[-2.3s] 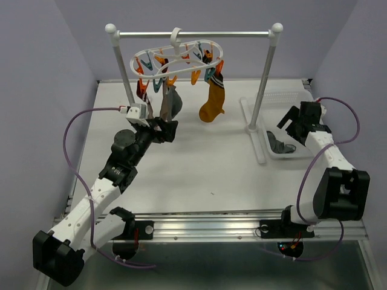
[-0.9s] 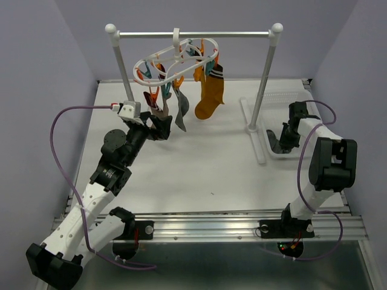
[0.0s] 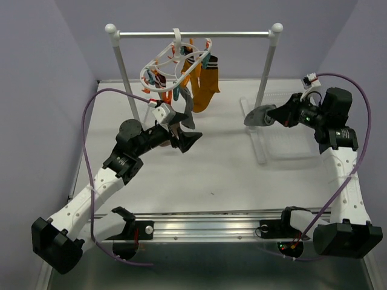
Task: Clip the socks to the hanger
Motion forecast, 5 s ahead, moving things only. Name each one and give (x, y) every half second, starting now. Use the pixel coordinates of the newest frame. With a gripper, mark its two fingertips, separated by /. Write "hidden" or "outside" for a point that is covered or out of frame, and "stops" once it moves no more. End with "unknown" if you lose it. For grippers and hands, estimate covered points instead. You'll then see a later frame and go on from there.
grey sock: (259, 117) (245, 118) (233, 116) (226, 113) (219, 113) (219, 126) (220, 130) (221, 133) (216, 132) stops
robot's left gripper: (188, 116)/(202, 133) (215, 109)/(224, 128) (225, 116)/(234, 133) (228, 119)/(228, 119) (215, 113)/(215, 113) (216, 127)/(216, 127) (217, 132)/(217, 132) (218, 135)/(218, 135) (208, 133)/(208, 133) (214, 136)/(214, 136) (215, 136)/(215, 136)
robot's right gripper: (268, 112)/(268, 112) (240, 120)/(240, 120) (236, 112)/(236, 112) (235, 112)/(237, 109) (238, 116)/(249, 106) (231, 126)/(237, 117) (234, 146)/(231, 129) (228, 129)/(228, 128) (229, 128)/(230, 126) (228, 141)/(225, 126) (223, 135)/(223, 135)

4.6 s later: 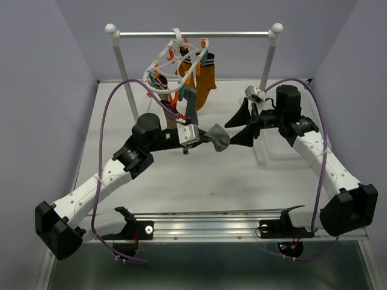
grey sock: (218, 137) (216, 132) (207, 127) (214, 124) (221, 120) (220, 125) (219, 130) (219, 134) (221, 136) (218, 141) (217, 154)
robot's left gripper: (214, 136)/(214, 136) (212, 131)/(212, 131) (182, 133)/(191, 141) (193, 128)/(207, 147) (203, 116)/(215, 137) (207, 110)/(218, 132) (212, 111)/(220, 127) (217, 120)/(218, 121) (219, 124)/(219, 124) (215, 131)/(215, 131) (218, 144)/(218, 144)
robot's right gripper: (227, 142)/(224, 127) (223, 133)/(223, 133) (224, 123)/(224, 123) (227, 118)/(227, 118) (223, 110)/(223, 110) (221, 114)/(221, 114) (222, 116)/(222, 116) (221, 115)/(221, 115) (229, 106)/(236, 112) (233, 123)/(240, 100) (234, 136)/(228, 111)

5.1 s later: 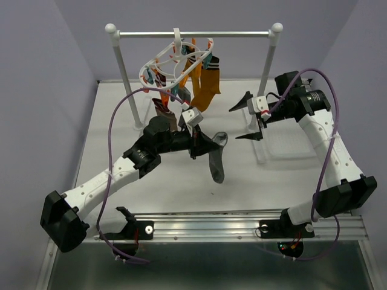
grey sock: (217, 157) (218, 156) (218, 156) (215, 149) (212, 138) (213, 133) (213, 132) (213, 140) (211, 141) (203, 140) (188, 137)
robot's left gripper: (219, 146)/(219, 146) (220, 146)/(220, 146) (220, 147)/(220, 147) (220, 147)/(220, 147) (198, 134)/(212, 148) (205, 137)/(221, 151) (203, 121)/(222, 136) (207, 118)/(219, 128) (215, 123)/(215, 123) (203, 127)/(204, 127) (182, 123)/(183, 123)
robot's right gripper: (234, 137)/(229, 111) (231, 143)/(227, 117) (226, 144)/(222, 124) (221, 138)/(221, 138) (220, 126)/(220, 126) (220, 117)/(220, 117) (219, 118)/(219, 118) (220, 120)/(220, 120) (221, 122)/(221, 122) (218, 127)/(222, 107) (210, 101)/(223, 90)

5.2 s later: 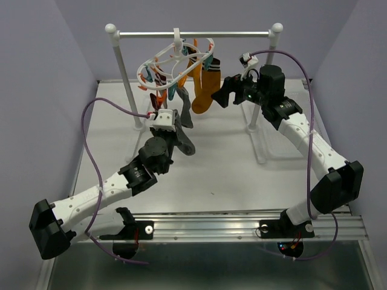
grey sock: (183, 137) (164, 124) (169, 127) (173, 126) (175, 124) (174, 123) stops
robot's left gripper: (174, 120)/(175, 120) (158, 110)/(159, 110) (166, 111)/(167, 111) (168, 110)/(168, 110) (168, 108)/(168, 108) (162, 105)/(163, 105) stops
robot's right gripper: (211, 95)/(226, 87) (207, 87)/(222, 83) (197, 85)/(213, 82) (195, 81)/(212, 78) (197, 74)/(217, 73) (199, 66)/(218, 66) (200, 67)/(218, 67) (204, 77)/(222, 76) (200, 77)/(215, 77) (200, 73)/(215, 73) (202, 67)/(216, 68)

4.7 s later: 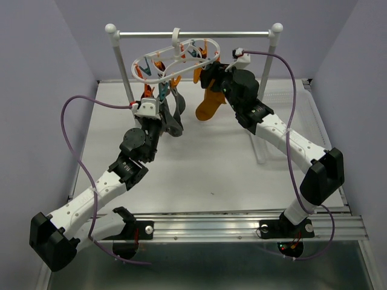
robot's left gripper: (162, 103)/(163, 103) (164, 104)/(165, 104) (164, 104)/(165, 104) (164, 104)/(165, 105) (164, 105)/(165, 105) (164, 105)/(165, 105) (164, 105)/(165, 105) (169, 109)/(170, 109) (167, 110)/(167, 110) stops
robot's right gripper: (200, 70)/(215, 71) (203, 65)/(216, 66) (205, 63)/(218, 64) (203, 62)/(216, 63) (204, 63)/(214, 64) (205, 61)/(215, 62) (207, 61)/(213, 61) (207, 61)/(213, 62) (207, 61)/(213, 61) (207, 58)/(216, 59) (206, 58)/(216, 58)

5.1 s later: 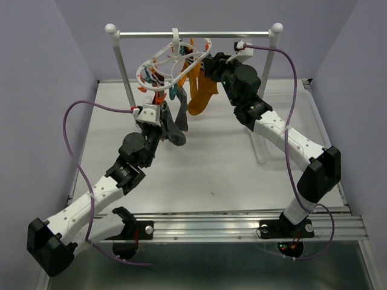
robot's right gripper: (205, 58)/(216, 58) (202, 59)/(213, 59) (202, 60)/(213, 59) (199, 62)/(211, 60) (198, 60)/(211, 58) (198, 62)/(209, 58) (198, 61)/(209, 56) (198, 62)/(209, 57) (198, 64)/(211, 57) (194, 70)/(210, 60) (195, 77)/(209, 66)

